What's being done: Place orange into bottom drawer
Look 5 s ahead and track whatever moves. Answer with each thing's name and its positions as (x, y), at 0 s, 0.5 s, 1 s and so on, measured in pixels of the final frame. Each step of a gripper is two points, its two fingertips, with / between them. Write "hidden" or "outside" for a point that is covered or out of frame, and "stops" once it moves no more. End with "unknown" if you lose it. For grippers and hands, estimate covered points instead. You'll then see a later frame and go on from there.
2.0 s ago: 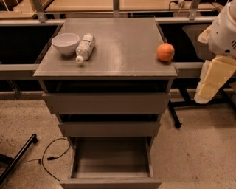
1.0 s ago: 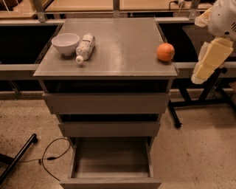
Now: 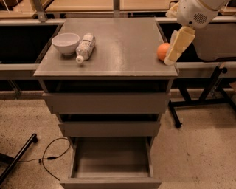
orange: (166, 52) (166, 52) (166, 52) (166, 52) (166, 52) (166, 52) (166, 52) (166, 52) (166, 52) (166, 51) (170, 46)
robot gripper: (169, 62)/(167, 14) (162, 57)/(163, 13) (163, 56)/(170, 16) (166, 58)/(178, 21) (168, 62)/(183, 30) (163, 61)/(180, 33) (159, 61)/(178, 37) (158, 60)/(171, 41) (157, 59)/(164, 46) (159, 57)/(164, 44) (164, 54)/(169, 39)

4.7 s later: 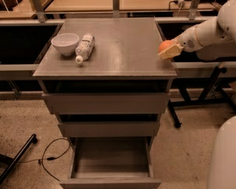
orange: (167, 49) (172, 44) (174, 44) (169, 53) (165, 69) (161, 91) (154, 94) (145, 87) (144, 84) (146, 85) (148, 87)
robot gripper: (160, 56)/(166, 43) (165, 53)/(170, 37) (167, 54)/(173, 36) (163, 65)/(168, 45) (159, 82)/(163, 61) (155, 104)/(159, 82) (148, 106)/(152, 85) (140, 97)/(143, 80) (139, 95)/(143, 77) (142, 96)/(145, 78) (142, 100)/(146, 80)

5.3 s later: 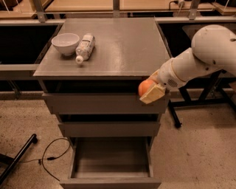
orange: (148, 89) (144, 100) (139, 113) (134, 126) (129, 139) (128, 142) (127, 146) (128, 146) (129, 148) (132, 150) (133, 153)
robot gripper: (142, 100)/(146, 81) (139, 111)/(143, 93) (134, 123)/(138, 106) (129, 136)/(133, 119) (124, 148)/(128, 133) (124, 150)/(127, 135) (124, 154)/(126, 140) (124, 154)/(127, 140) (126, 156)/(128, 142) (128, 157)/(131, 144) (130, 160)/(132, 147)

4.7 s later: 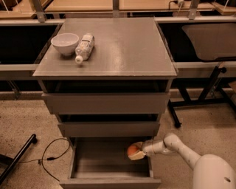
orange: (133, 151) (133, 154) (131, 157) (128, 159) (126, 160) (126, 160) (126, 160) (126, 162) (127, 166) stops
robot gripper: (130, 158)/(132, 145) (130, 161)/(132, 148) (127, 163)/(130, 151) (124, 165)/(127, 152) (122, 167)/(125, 153) (122, 167)/(125, 153) (122, 167)/(125, 153) (121, 169)/(127, 151) (123, 172)/(130, 148) (124, 174)/(131, 147) (126, 175)/(133, 146)

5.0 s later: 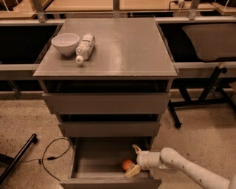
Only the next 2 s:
robot gripper: (126, 175)/(133, 146) (131, 178)/(138, 145) (138, 177)/(146, 142) (146, 175)/(156, 138) (155, 173)/(166, 134)

